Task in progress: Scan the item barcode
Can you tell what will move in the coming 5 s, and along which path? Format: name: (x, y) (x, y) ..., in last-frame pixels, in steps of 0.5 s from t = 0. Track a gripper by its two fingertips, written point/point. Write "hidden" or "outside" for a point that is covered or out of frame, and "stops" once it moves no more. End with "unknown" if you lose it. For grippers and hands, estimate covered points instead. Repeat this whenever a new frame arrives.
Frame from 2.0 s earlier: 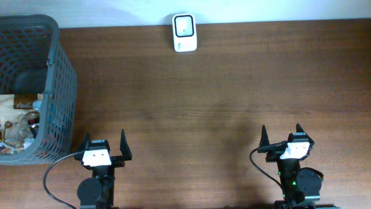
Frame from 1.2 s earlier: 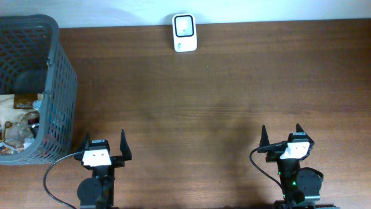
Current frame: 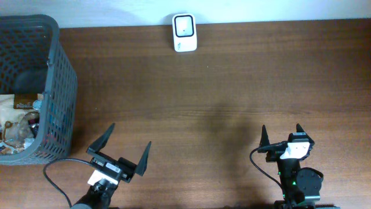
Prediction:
beige and brown snack pouch: (19, 123) (19, 123) (19, 123) (19, 123) (19, 123) (19, 123) (19, 123) (19, 123) (19, 122) (16, 110) (12, 87)
robot's left gripper: (114, 123)/(148, 141) (96, 111)/(135, 129) (78, 90)/(116, 95) outside outside outside/(2, 102) outside/(29, 113) (8, 130)/(39, 120) (20, 129)/(38, 124) (26, 122)/(26, 122) outside

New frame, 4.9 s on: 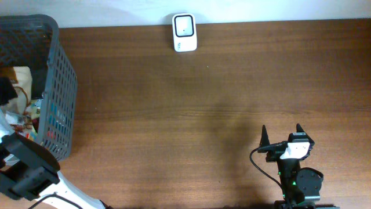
beige and brown snack pouch: (14, 99) (2, 42) (77, 30) (158, 48) (205, 86) (224, 103) stops
robot's left gripper: (4, 102)/(4, 102) outside (63, 17)/(63, 17) (155, 51)/(155, 51) (199, 89)/(199, 89) (217, 98)/(227, 96) (183, 70)/(196, 69) (56, 49)/(78, 37) outside (15, 108)/(38, 94) (35, 117)/(52, 106)

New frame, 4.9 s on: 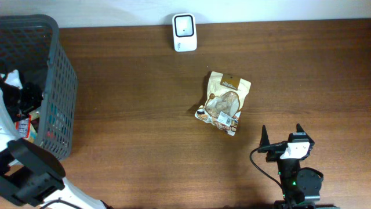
teal mouthwash bottle: (46, 110) (46, 110) (46, 111) (45, 111) (42, 102) (35, 77) (51, 58) (147, 66) (187, 74) (194, 76) (209, 72)
robot's left gripper: (33, 116)/(51, 105) (35, 118)/(54, 106) (41, 118)/(54, 109) (42, 114)/(50, 109) (34, 106)/(42, 102) outside/(6, 63) (13, 34)/(24, 33) (137, 33)/(144, 35) (190, 52)/(196, 54) (197, 56)/(203, 58) (216, 57)/(222, 59)

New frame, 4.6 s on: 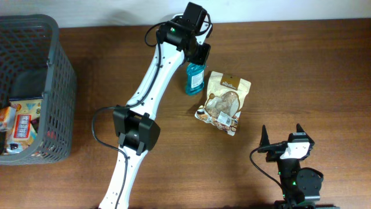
beige and brown snack pouch: (224, 103) (229, 106) (234, 109) stops
teal mouthwash bottle: (195, 77) (212, 71) (230, 65) (230, 68) (233, 68) stops
robot's left gripper: (198, 56)/(204, 57) (220, 57)/(226, 58) (229, 45)/(235, 46) (240, 53)/(246, 57) (237, 44)/(253, 56) (188, 25)/(211, 35) (30, 27)/(70, 18) outside/(9, 76) (7, 126)/(34, 108) (23, 135)/(47, 122) (37, 138)/(57, 127)

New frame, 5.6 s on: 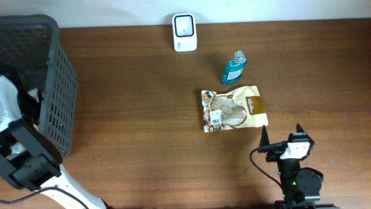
beige and brown snack pouch: (234, 109) (234, 109) (234, 109) (234, 109) (234, 109) (235, 110) (240, 112) (246, 114) (250, 116) stops
small silver wrapper packet: hidden hidden hidden (29, 85) (53, 36) (128, 27) (147, 52) (167, 77) (186, 98) (200, 98) (209, 98)
robot's left gripper: (43, 135)/(64, 124) (52, 150)/(70, 142) (53, 141)/(61, 137) (21, 86)/(28, 82) (25, 27)/(29, 24) (141, 32)/(146, 32) (196, 80)/(201, 82) (181, 85)/(187, 87) (168, 90)/(168, 90) (187, 100)/(187, 100) (219, 97)/(219, 97)

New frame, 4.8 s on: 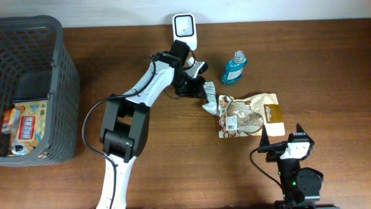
yellow packet with red label: (29, 127) (29, 127) (29, 127) (29, 127) (29, 127) (29, 127) (29, 127) (29, 127) (26, 118) (17, 91) (30, 39)
robot's left gripper: (208, 96)/(208, 96) (205, 80)/(205, 80) (97, 23)/(125, 24) outside/(20, 47) outside/(26, 97) (30, 130)/(57, 123) (26, 127)/(54, 121) (27, 133)/(53, 124) (44, 130)/(44, 130) (28, 88)/(28, 88) (42, 46)/(42, 46)

